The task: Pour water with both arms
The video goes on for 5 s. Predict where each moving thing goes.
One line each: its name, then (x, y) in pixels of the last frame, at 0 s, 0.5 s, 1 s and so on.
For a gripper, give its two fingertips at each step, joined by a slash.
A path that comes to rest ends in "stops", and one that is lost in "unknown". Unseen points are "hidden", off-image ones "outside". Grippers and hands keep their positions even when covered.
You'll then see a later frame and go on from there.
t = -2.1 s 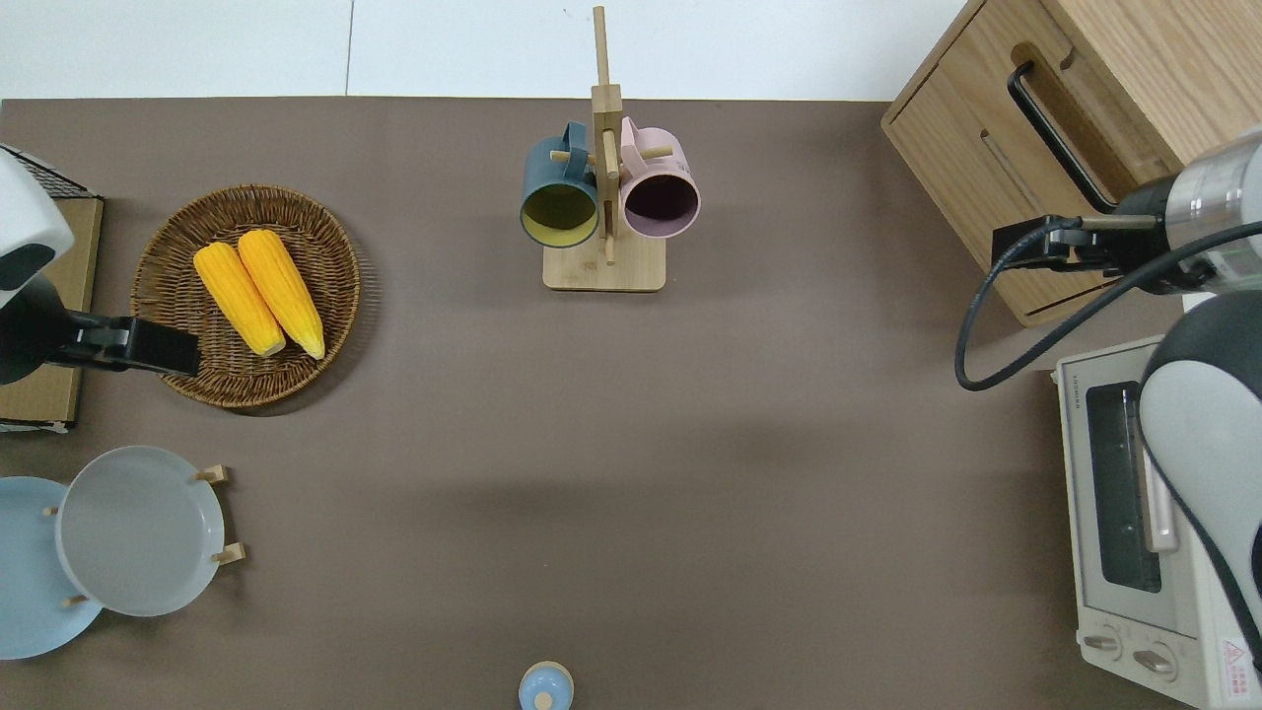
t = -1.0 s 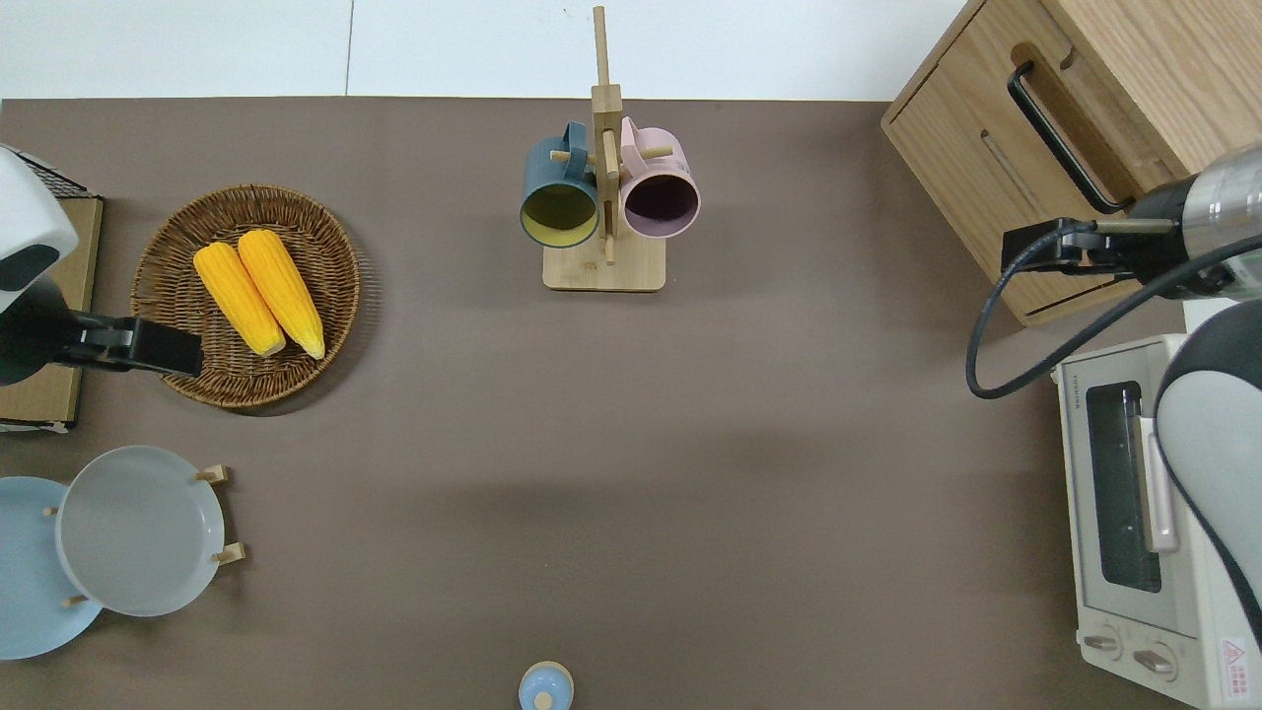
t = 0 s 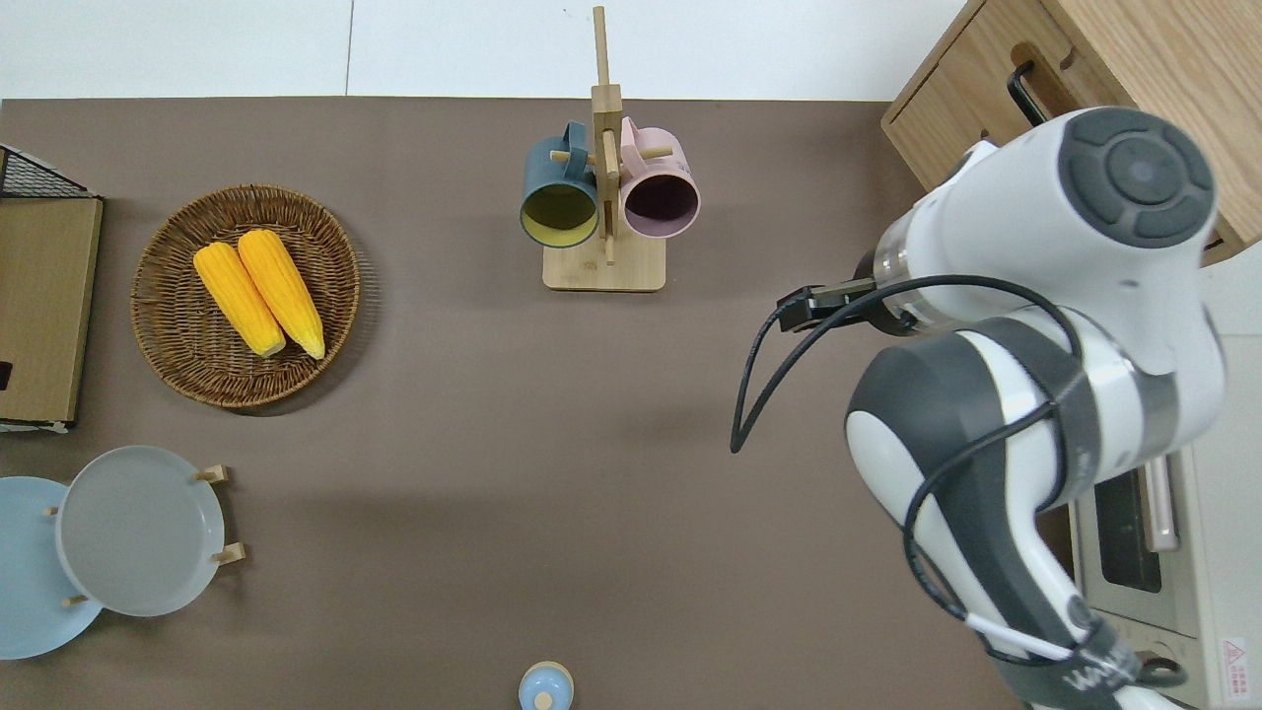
pink mug: (657, 183) (657, 183) (657, 183) (657, 183) (656, 183) (653, 181) (660, 179) (688, 165) (737, 155) (787, 147) (833, 182)
right gripper: (779, 302)/(785, 327) (710, 276)/(716, 298) (666, 258)/(680, 278) (659, 227)/(673, 248) (659, 212)/(673, 235) (654, 208)/(666, 234) (662, 204)/(674, 229) (690, 192)/(704, 218) (741, 182)/(755, 208) (793, 172)/(807, 198) (839, 203)/(851, 228)

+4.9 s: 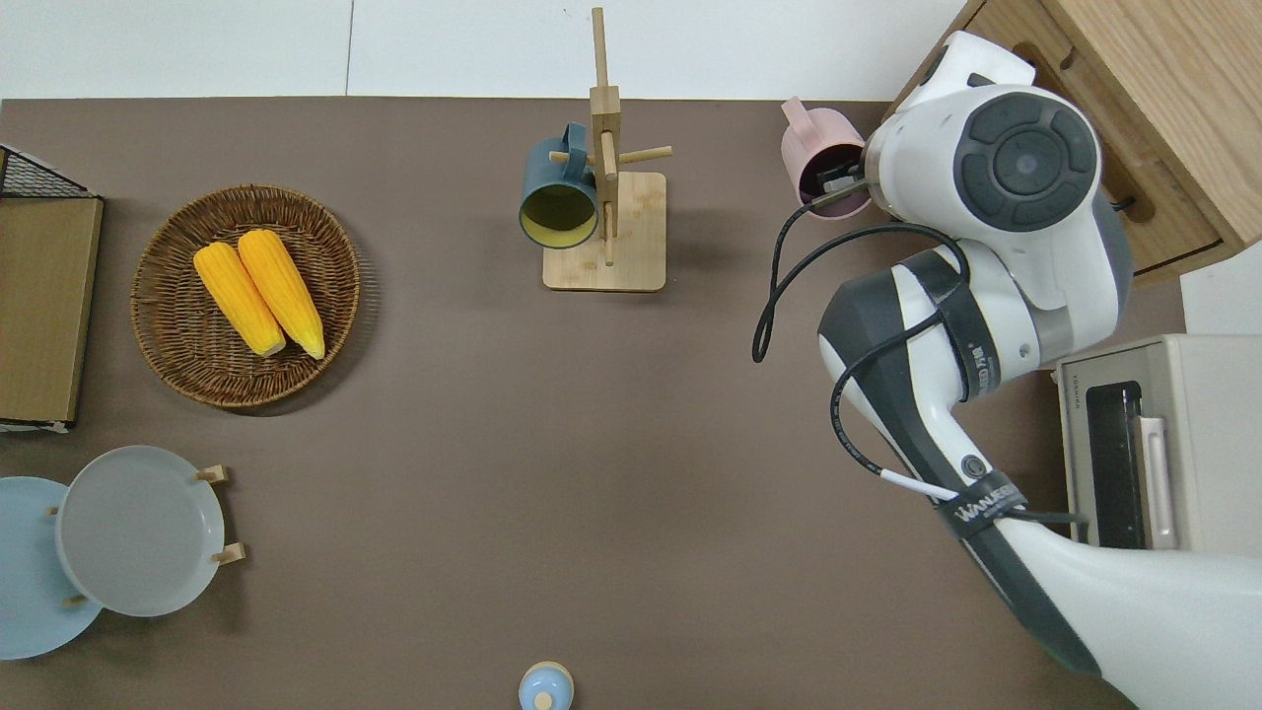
pink mug: (824, 158) (855, 246) (827, 340) (712, 414) (583, 435) (505, 441) (471, 442) (465, 432) stops
clear bottle with silver end: hidden hidden hidden hidden hidden hidden (64, 355) (167, 394) (218, 419) (269, 444) (337, 474)
left gripper: outside outside outside outside outside outside outside (165, 363)/(148, 408) (219, 390)/(202, 436) (273, 417)/(255, 464) (344, 448)/(327, 497)
right gripper: (832, 181)/(844, 207) (857, 263)/(872, 287) (831, 340)/(851, 358) (713, 404)/(736, 416) (580, 423)/(603, 433) (502, 431)/(525, 438) (468, 435)/(494, 441) (462, 426)/(495, 434) (494, 391)/(519, 409) (527, 356)/(543, 384) (625, 324)/(636, 358)

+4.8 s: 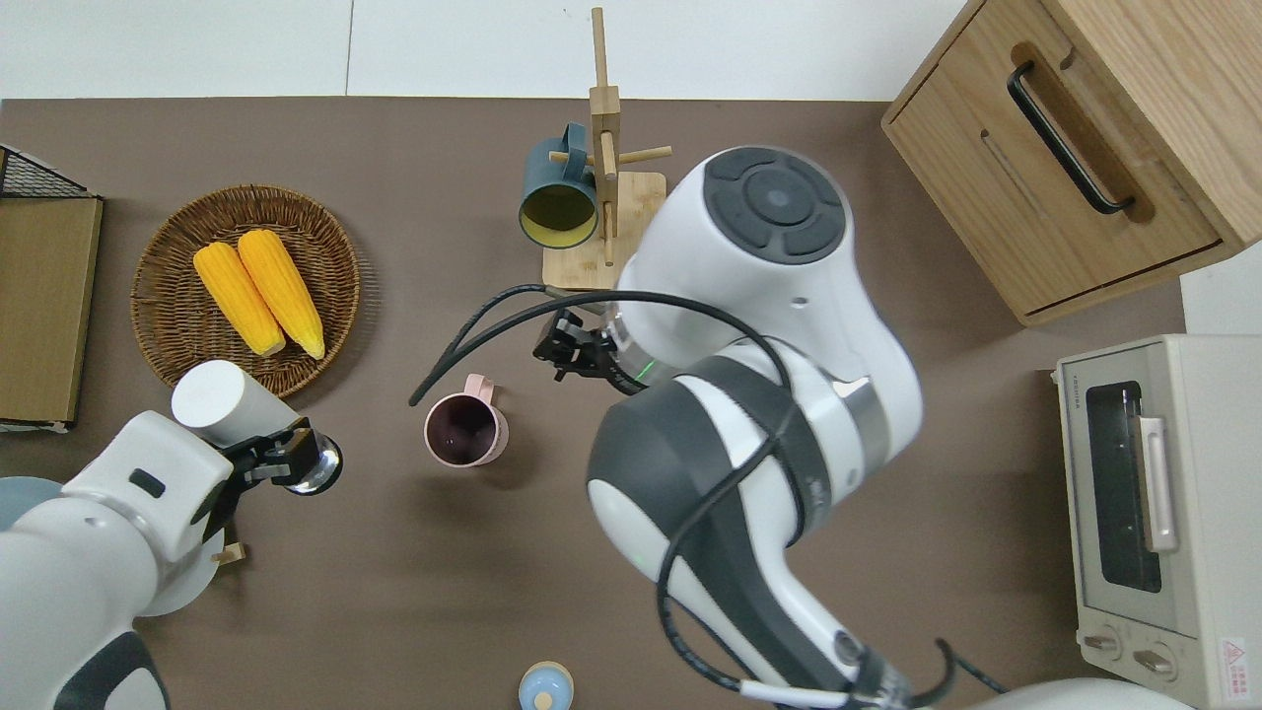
clear bottle with silver end: (300, 460) (392, 496) (421, 512) (434, 522) (448, 533) (455, 536) (461, 538) (460, 540) (453, 540) stops
left gripper: (306, 434)/(288, 481) (403, 468)/(387, 521) (426, 487)/(426, 530) (430, 501)/(450, 531) (435, 515)/(474, 532) (435, 517)/(483, 526) (434, 517)/(490, 518) (432, 517)/(489, 517) (425, 512)/(486, 510) stops
right gripper: (546, 335)/(558, 369) (743, 307)/(754, 341) (852, 307)/(861, 340) (939, 314)/(948, 345) (1026, 321)/(1034, 350) (1034, 321)/(1042, 352) (1030, 321)/(1038, 353) (1022, 321)/(1028, 353) stops

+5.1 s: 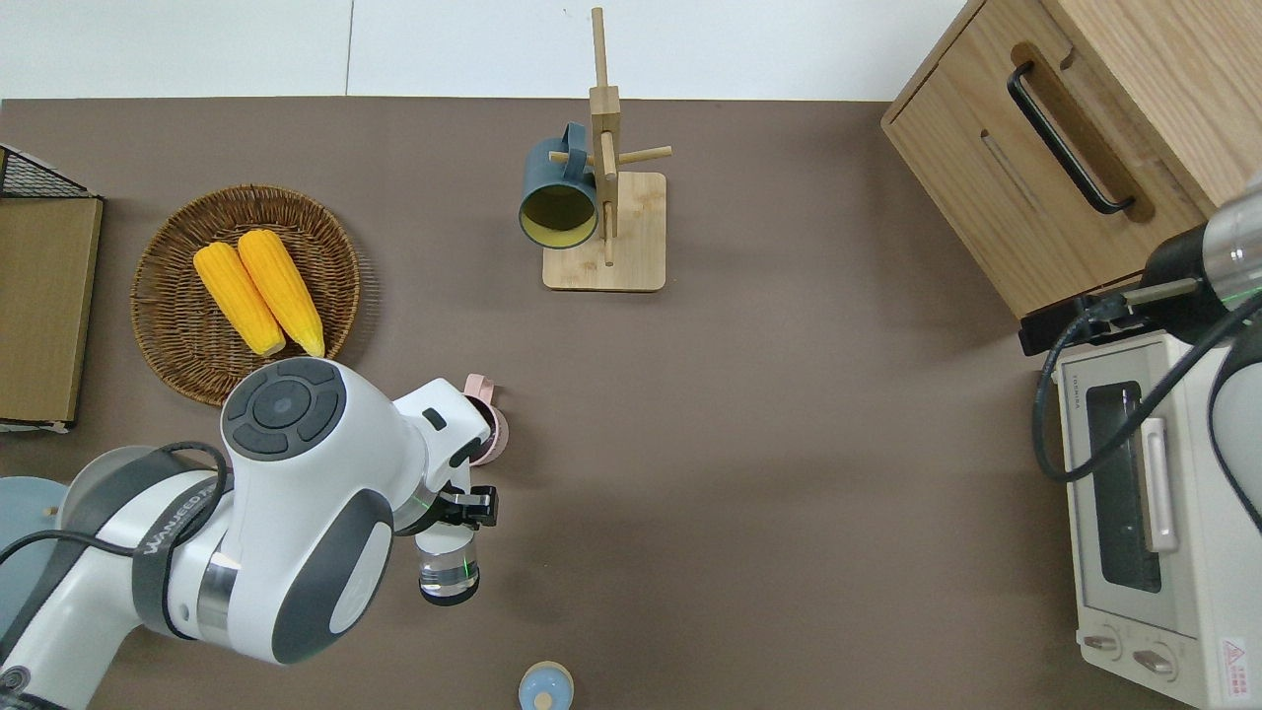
clear bottle with silver end: (448, 542) (445, 543) (442, 544) (440, 544) (440, 544) (440, 544) (392, 501) (304, 420) (143, 311) hidden hidden
left gripper: (422, 509)/(485, 509) (419, 509)/(481, 509) (416, 509)/(478, 509) (414, 510)/(475, 510) (413, 513)/(473, 513) (412, 515)/(472, 515) (367, 485)/(417, 476) (282, 426)/(314, 400) (120, 322)/(146, 282) outside outside

